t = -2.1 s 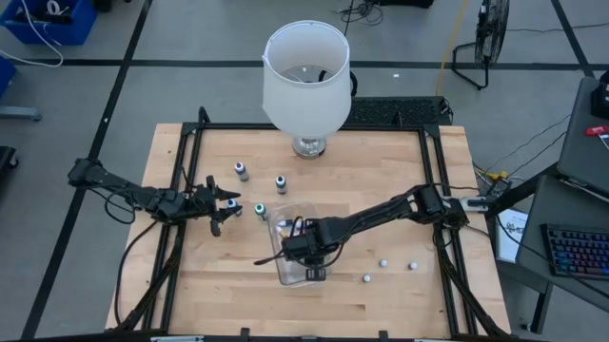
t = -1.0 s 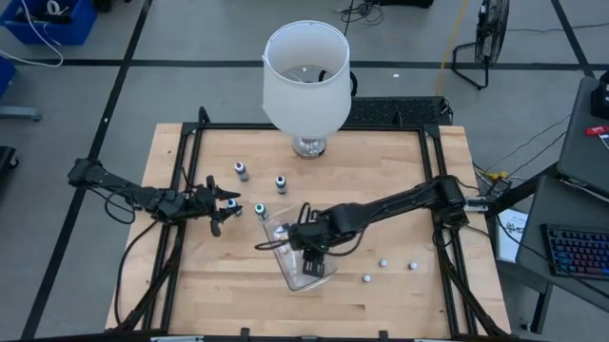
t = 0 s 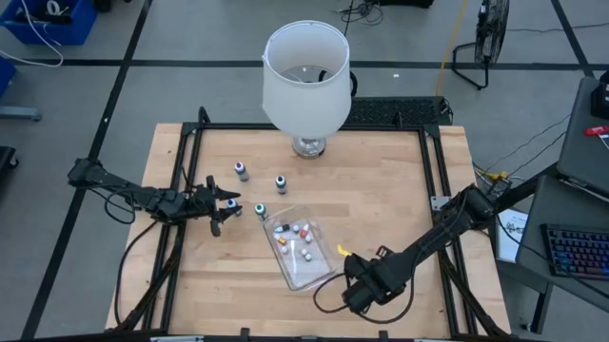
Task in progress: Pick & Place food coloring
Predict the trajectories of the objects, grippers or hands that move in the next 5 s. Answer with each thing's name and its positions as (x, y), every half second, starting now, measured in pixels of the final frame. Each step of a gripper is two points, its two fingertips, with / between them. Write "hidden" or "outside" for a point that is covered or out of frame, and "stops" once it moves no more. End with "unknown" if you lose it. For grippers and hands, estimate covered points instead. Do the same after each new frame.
small white-capped dye bottle: hidden hidden hidden hidden hidden (283, 196) hidden hidden hidden hidden (298, 229)
robot's right gripper: (365, 283)/(370, 275) (362, 281)/(367, 273) (365, 280)/(369, 272) (365, 279)/(369, 273) (354, 263)/(355, 261) (296, 214)/(297, 210) (286, 203)/(287, 200) (298, 228)/(298, 225) (296, 231)/(296, 224) (299, 229)/(300, 220) (336, 253)/(340, 244)

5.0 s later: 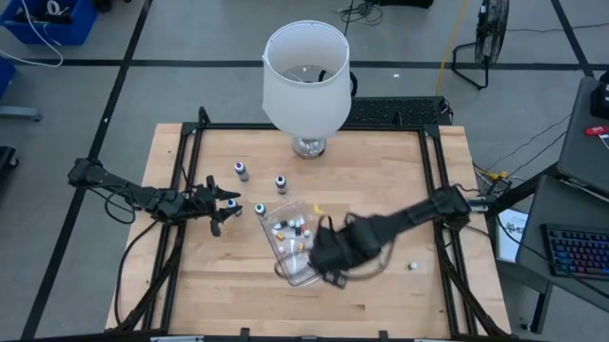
robot's right gripper: (336, 253)/(340, 244) (383, 261)/(388, 253) (382, 267)/(390, 259) (380, 266)/(387, 259) (380, 264)/(382, 261) (338, 250)/(339, 247) (298, 236)/(299, 232) (306, 241)/(306, 238) (310, 244)/(310, 241) (308, 249)/(308, 239) (317, 251)/(320, 241)

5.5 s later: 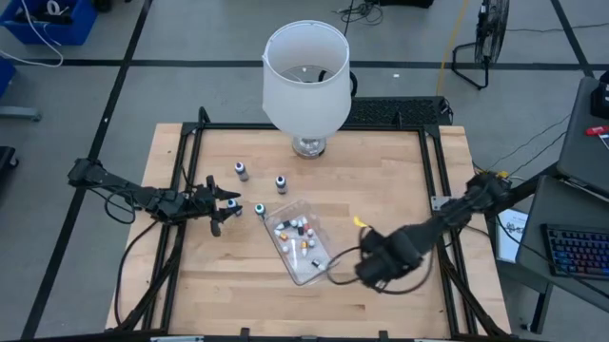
small white-capped dye bottle: hidden hidden hidden hidden hidden hidden hidden (323, 244) (291, 234) hidden hidden
robot's right gripper: (383, 268)/(390, 258) (407, 265)/(415, 258) (408, 270)/(416, 263) (409, 269)/(417, 262) (410, 267)/(419, 261) (412, 270)/(419, 265) (399, 261)/(402, 259) (337, 247)/(338, 244) (290, 229)/(290, 225) (313, 241)/(313, 238) (320, 248)/(320, 245)

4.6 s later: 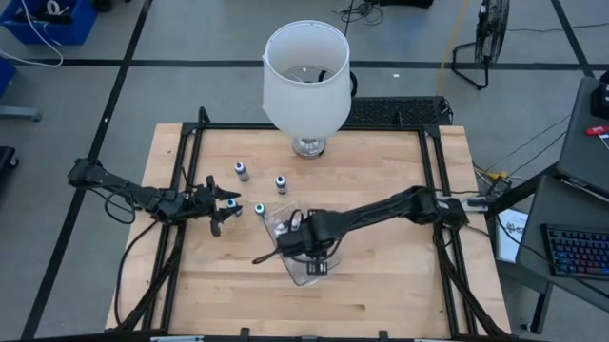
robot's right gripper: (315, 244)/(315, 241) (320, 249)/(320, 246) (320, 253)/(320, 246) (322, 248)/(324, 240) (359, 244)/(359, 236) (382, 203)/(382, 194) (385, 188)/(384, 180) (385, 195)/(384, 187) (398, 185)/(398, 177) (386, 192)/(386, 184) (380, 199)/(380, 192)

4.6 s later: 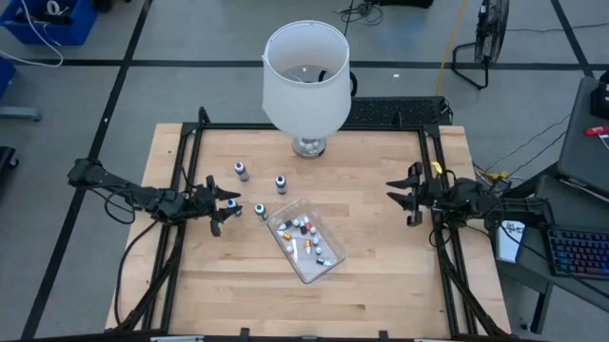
robot's left gripper: (242, 195)/(244, 206) (242, 195)/(244, 206) (241, 191)/(243, 202) (219, 154)/(226, 162) (201, 135)/(212, 140) (226, 152)/(235, 159) (231, 160)/(238, 168) (231, 156)/(241, 168) (231, 165)/(241, 177) (235, 165)/(244, 176) (238, 164)/(246, 174)

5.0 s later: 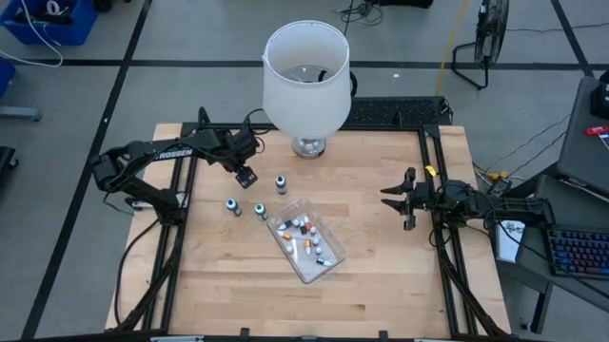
large purple dye bottle: hidden hidden hidden (272, 192) (302, 221) hidden hidden hidden (296, 237) stops
robot's left gripper: (238, 164)/(246, 174) (237, 167)/(242, 173) (238, 168)/(244, 174) (264, 178)/(268, 187) (288, 215)/(288, 226) (295, 224)/(295, 234) (298, 228)/(297, 239) (297, 224)/(298, 239) (272, 172)/(278, 189) (274, 162)/(279, 178) (276, 174)/(281, 189)

